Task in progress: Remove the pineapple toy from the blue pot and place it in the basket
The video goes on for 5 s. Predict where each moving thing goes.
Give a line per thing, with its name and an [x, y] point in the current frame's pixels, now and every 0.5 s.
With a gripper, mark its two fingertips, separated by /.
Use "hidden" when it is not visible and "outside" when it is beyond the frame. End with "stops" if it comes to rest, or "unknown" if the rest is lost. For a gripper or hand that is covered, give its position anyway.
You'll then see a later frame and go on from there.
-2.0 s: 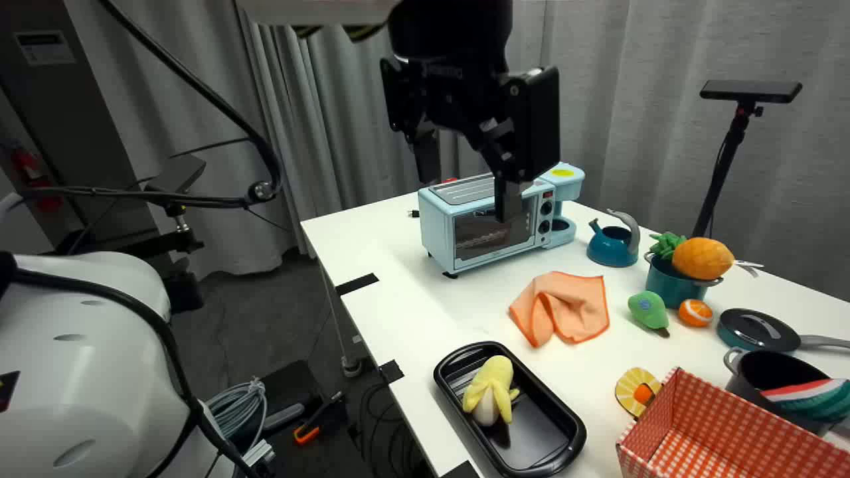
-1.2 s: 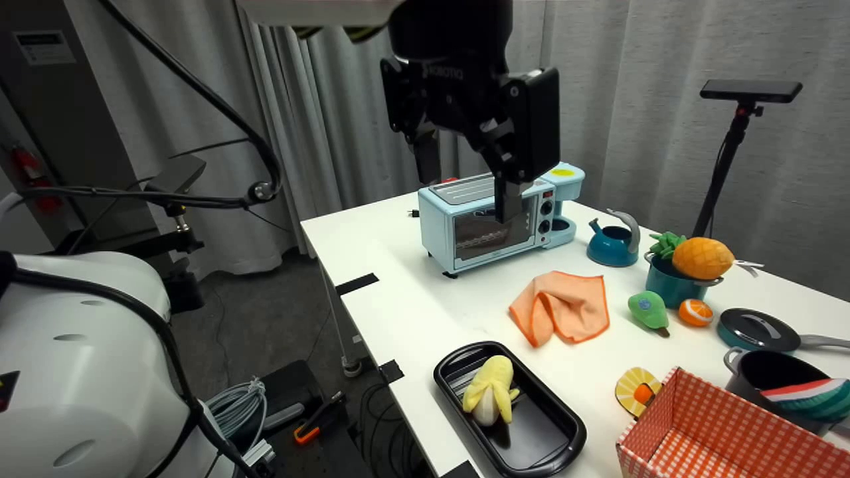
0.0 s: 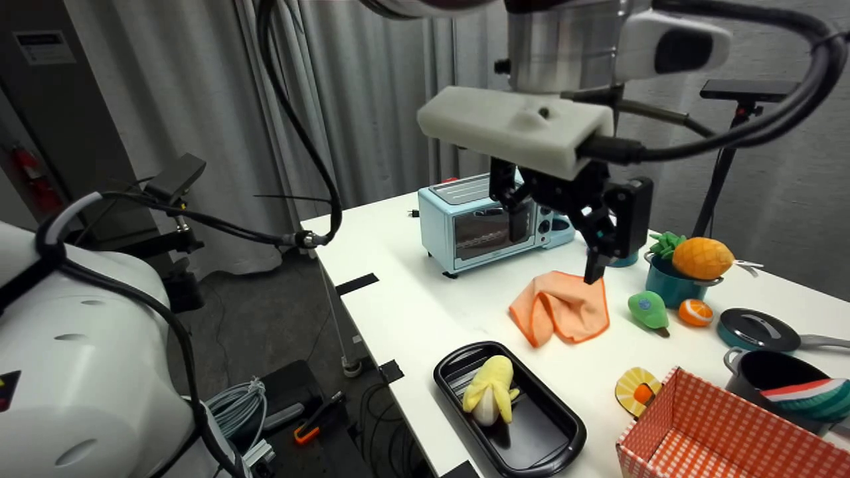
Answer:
gripper: [592, 278]/[521, 241] [626, 287]/[562, 254] [646, 271]/[586, 246] [670, 259]/[612, 240] [696, 253]/[639, 237] [711, 247]/[656, 235] [722, 250]/[668, 238] [743, 261]/[687, 248] [747, 269]/[693, 253] [734, 274]/[696, 260] [726, 271]/[717, 267]

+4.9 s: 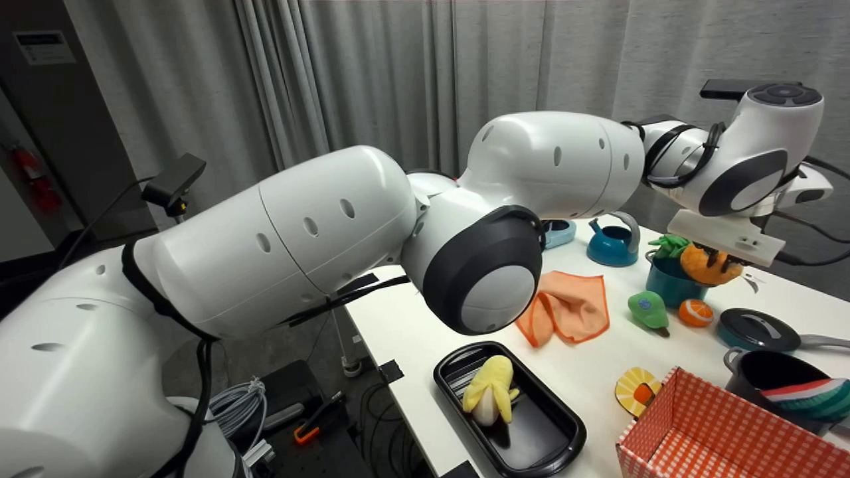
plush pineapple toy: [703, 260] [711, 261] [715, 250] [718, 238] [722, 227] [730, 228] [738, 229] [757, 264] [780, 312] [801, 363] [781, 464]
gripper: [726, 271]/[713, 266] [734, 273]/[732, 273] [742, 253]/[740, 252] [750, 230]/[748, 230] [732, 216]/[730, 215] [727, 169]/[724, 168] [758, 202]/[755, 202] [777, 251]/[774, 250] [816, 283]/[812, 282] outside/[848, 329] outside/[826, 349]

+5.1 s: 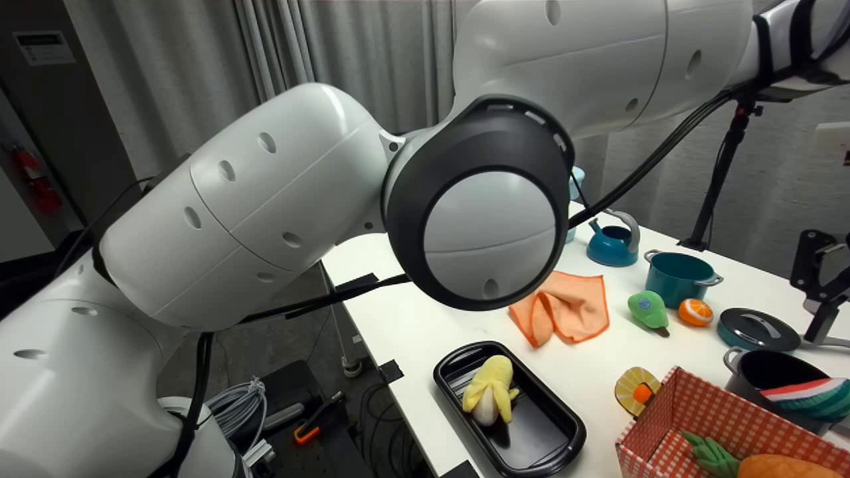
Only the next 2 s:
gripper: outside/[822, 349] outside/[816, 334] outside/[849, 301] outside outside

